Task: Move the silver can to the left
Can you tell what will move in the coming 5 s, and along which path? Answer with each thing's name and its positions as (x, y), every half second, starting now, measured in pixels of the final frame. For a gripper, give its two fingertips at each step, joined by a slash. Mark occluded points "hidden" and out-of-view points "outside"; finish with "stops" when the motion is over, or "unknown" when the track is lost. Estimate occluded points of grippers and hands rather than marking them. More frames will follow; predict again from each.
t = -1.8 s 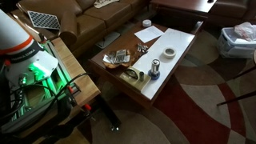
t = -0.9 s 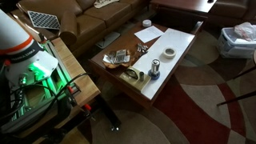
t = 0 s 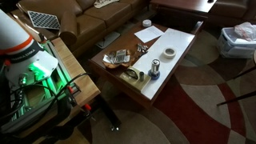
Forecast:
gripper: outside outside outside outside outside outside outside outside outside outside (120, 18)/(128, 11)

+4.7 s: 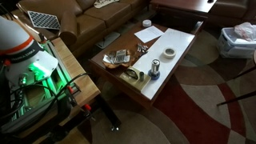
gripper: outside (121, 29)/(129, 22) (123, 48)/(131, 43) (126, 49)/(134, 44) (134, 53)/(142, 48) (136, 50)/(142, 44) (146, 51)/(149, 44) (155, 49)/(159, 39) (159, 62)/(161, 52) (152, 67)/(154, 58) (149, 64)/(152, 55)

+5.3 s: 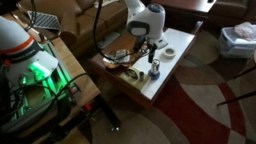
silver can: (155, 67) (155, 67) (155, 67) (156, 67) (156, 68) (157, 67) (155, 64) (140, 57) (128, 50) (126, 42) (121, 31)
gripper: (151, 63)/(153, 54) (153, 65)/(154, 55) (152, 68)/(153, 59) (153, 66)/(153, 60) (156, 68)/(156, 59) (157, 68)/(157, 62) (161, 63)/(161, 57) (148, 53)/(148, 48) (133, 51)/(133, 46) (128, 39)/(127, 33) (125, 29)/(122, 24)

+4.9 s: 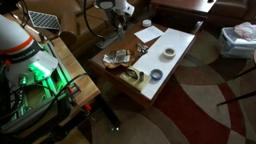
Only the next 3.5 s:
silver can: (121, 32) (122, 32) (126, 34) (132, 41) (135, 44) (133, 43) stops
gripper: (125, 30)/(122, 25) (126, 29)/(123, 25) (129, 30)/(125, 27) (136, 37)/(131, 34) (136, 39)/(131, 37) (134, 39)/(130, 37) (135, 40)/(129, 36) (135, 29)/(129, 24)

